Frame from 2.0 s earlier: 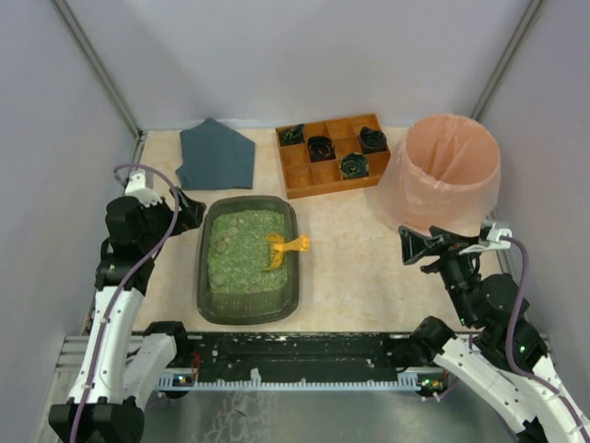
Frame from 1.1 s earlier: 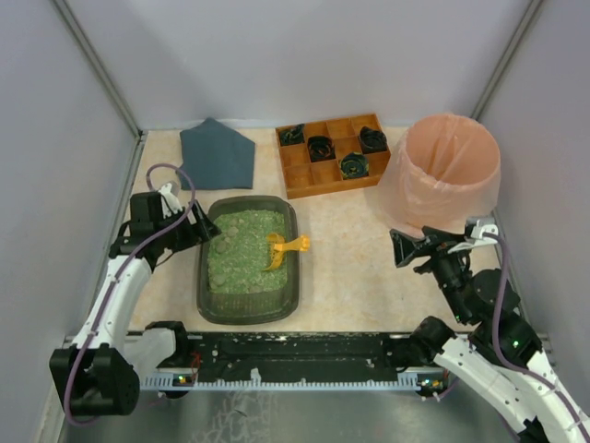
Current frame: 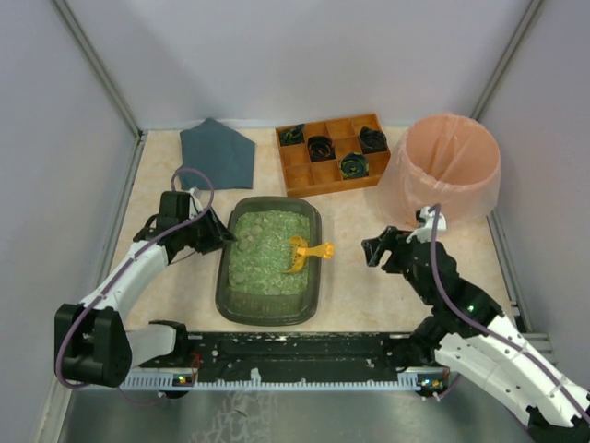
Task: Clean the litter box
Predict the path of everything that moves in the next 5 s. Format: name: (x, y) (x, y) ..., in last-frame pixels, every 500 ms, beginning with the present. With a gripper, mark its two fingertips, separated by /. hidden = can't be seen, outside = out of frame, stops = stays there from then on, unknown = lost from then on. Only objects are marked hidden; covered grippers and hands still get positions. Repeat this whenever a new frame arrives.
dark litter box with green litter: (269, 261) (269, 261) (269, 261) (268, 261) (263, 252) (270, 247) (271, 247) (289, 250) (298, 250) stops
yellow slotted scoop: (305, 254) (305, 254) (305, 254) (305, 253) (299, 243) (302, 236) (303, 236) (320, 237) (329, 236) stops
grey-green litter clump: (256, 231) (256, 231) (256, 231) (256, 230) (248, 224) (251, 221) (252, 221) (264, 224) (270, 226) stops
robot's left gripper: (228, 244)/(237, 239) (228, 244)/(237, 239) (228, 244)/(237, 239) (228, 244)/(237, 239) (223, 240)/(233, 234) (226, 239)/(235, 233) (227, 240)/(238, 233) (242, 250)/(255, 243) (249, 247)/(267, 240) (222, 226)/(248, 223) (210, 228)/(238, 226)
robot's right gripper: (364, 241)/(387, 243) (332, 271)/(347, 274) (320, 271)/(329, 274) (316, 269)/(318, 270) (310, 255)/(311, 255) (320, 232)/(320, 232) (346, 228)/(347, 228) (371, 223)/(372, 224) (385, 208)/(391, 208) (386, 165)/(400, 165) (401, 153)/(417, 153)

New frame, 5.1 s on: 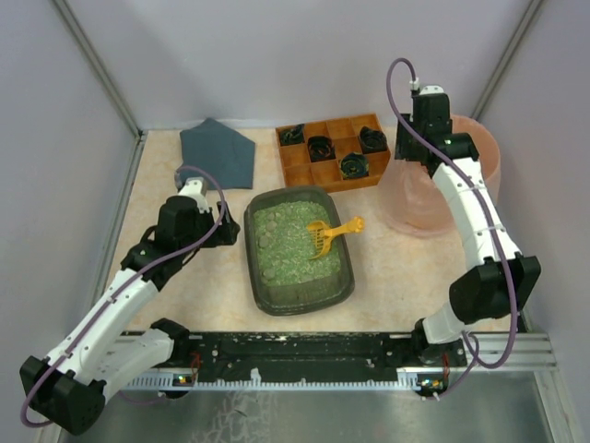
yellow slotted scoop: (330, 235) (330, 235) (330, 235) (330, 235) (330, 235) (330, 235) (330, 235) (330, 235) (326, 232) (321, 227) (317, 221)
bin with pink liner: (441, 174) (436, 175) (424, 182) (411, 190) stops
robot's left gripper: (210, 228)/(237, 227) (211, 232)/(238, 230) (216, 236)/(243, 234) (223, 238)/(249, 238) (219, 227)/(247, 229) (222, 207)/(251, 216) (224, 205)/(252, 217) (223, 206)/(251, 219) (235, 208)/(259, 226) (254, 203)/(270, 229) (276, 207)/(287, 230)
robot's right gripper: (401, 151)/(417, 151) (395, 162)/(401, 162) (390, 171)/(392, 171) (366, 178)/(375, 176) (382, 174)/(398, 169) (371, 208)/(385, 206) (356, 231)/(372, 233) (347, 223)/(363, 226) (339, 226)/(344, 226) (325, 204)/(329, 203) (321, 207)/(325, 206)

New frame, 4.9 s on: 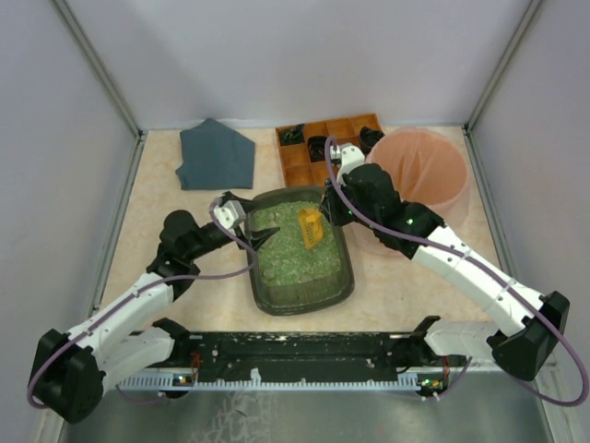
yellow slotted scoop: (316, 221) (318, 222) (318, 223) (319, 224) (319, 225) (320, 228) (320, 229) (322, 223) (319, 212) (308, 212) (292, 212)
robot's left gripper: (266, 204)/(279, 227) (300, 212)/(308, 231) (308, 212)/(315, 227) (313, 220)/(314, 222) (314, 222)/(315, 224) (315, 224)/(315, 226) (312, 221)/(315, 229) (255, 199)/(279, 213) (229, 216)/(250, 219) (227, 228)/(246, 231) (225, 233)/(244, 236)
robot's right gripper: (321, 207)/(325, 205) (321, 209)/(326, 207) (321, 208)/(326, 206) (322, 208)/(327, 206) (324, 212)/(336, 209) (316, 210)/(327, 208) (319, 211)/(323, 210) (323, 205)/(327, 204) (304, 189)/(308, 186) (286, 201)/(289, 197) (268, 206)/(270, 202)

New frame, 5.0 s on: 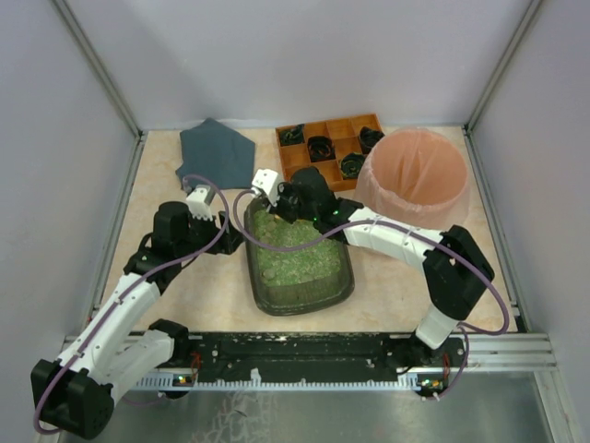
yellow slotted scoop: (291, 212) (295, 224) (319, 224) (317, 232) (318, 234) (308, 241) (299, 248) (309, 253) (316, 246) (316, 239) (314, 237)
robot's left gripper: (225, 233)/(244, 236) (224, 233)/(244, 236) (235, 235)/(252, 237) (248, 238)/(257, 239) (252, 241)/(259, 242) (252, 241)/(260, 242) (251, 240)/(263, 243) (250, 228)/(265, 233) stops
robot's right gripper: (268, 208)/(270, 204) (274, 222)/(275, 218) (302, 202)/(306, 199) (314, 205)/(318, 205) (318, 217)/(322, 217) (300, 229)/(303, 230) (305, 242)/(307, 243) (324, 253)/(326, 254) (342, 246)/(343, 247) (347, 240)/(348, 242) (344, 240)/(344, 241)

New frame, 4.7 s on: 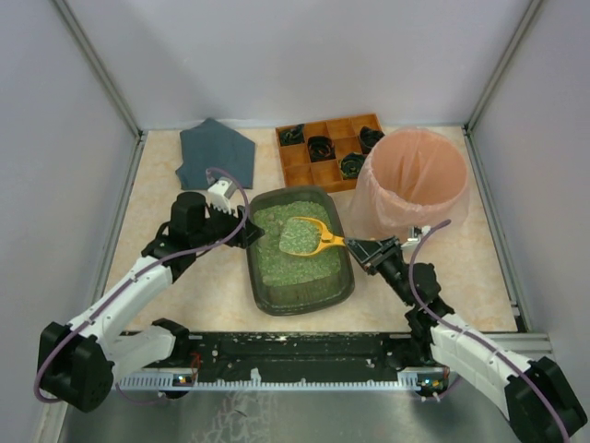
yellow slotted scoop: (313, 238) (315, 235) (316, 234) (316, 233) (316, 232) (313, 232) (317, 231) (322, 231) (308, 234) (304, 233) (287, 233)
robot's left gripper: (248, 226)/(264, 231) (248, 225)/(264, 231) (248, 225)/(264, 231) (248, 225)/(264, 231) (248, 226)/(264, 231) (249, 226)/(264, 232) (247, 233)/(262, 236) (247, 232)/(262, 236) (248, 233)/(261, 236) (250, 237)/(262, 239) (251, 240)/(261, 242)
robot's right gripper: (346, 238)/(346, 240) (345, 238)/(345, 239) (348, 236)/(349, 237) (348, 235)/(348, 236) (346, 236)/(346, 237) (343, 233)/(344, 234) (333, 232)/(335, 233) (350, 231)/(352, 232) (324, 229)/(328, 230) (313, 227)/(317, 228) (294, 230)/(297, 231)

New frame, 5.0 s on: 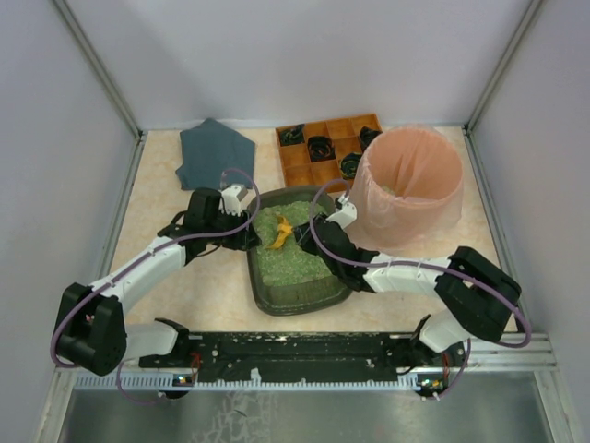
yellow slotted scoop: (287, 233) (296, 240) (310, 242) (313, 236) (313, 229) (314, 229) (316, 228) (315, 228) (322, 199) (357, 166) (404, 148)
grey-green litter clump: hidden hidden hidden hidden (310, 225) (310, 226) (307, 230) (302, 237) (306, 208) (338, 174) (386, 156)
robot's left gripper: (251, 240)/(261, 242) (249, 236)/(262, 239) (245, 227)/(260, 231) (243, 225)/(258, 229) (243, 224)/(258, 228) (243, 224)/(258, 228) (239, 222)/(258, 227) (232, 220)/(256, 225) stops
robot's right gripper: (294, 229)/(297, 231) (310, 243)/(313, 245) (334, 246)/(336, 248) (342, 240)/(342, 241) (345, 235)/(346, 237) (347, 235)/(347, 236) (350, 234)/(350, 236) (348, 234)/(349, 235) (357, 218)/(358, 220) (383, 177)/(384, 179) (438, 167)/(441, 170)

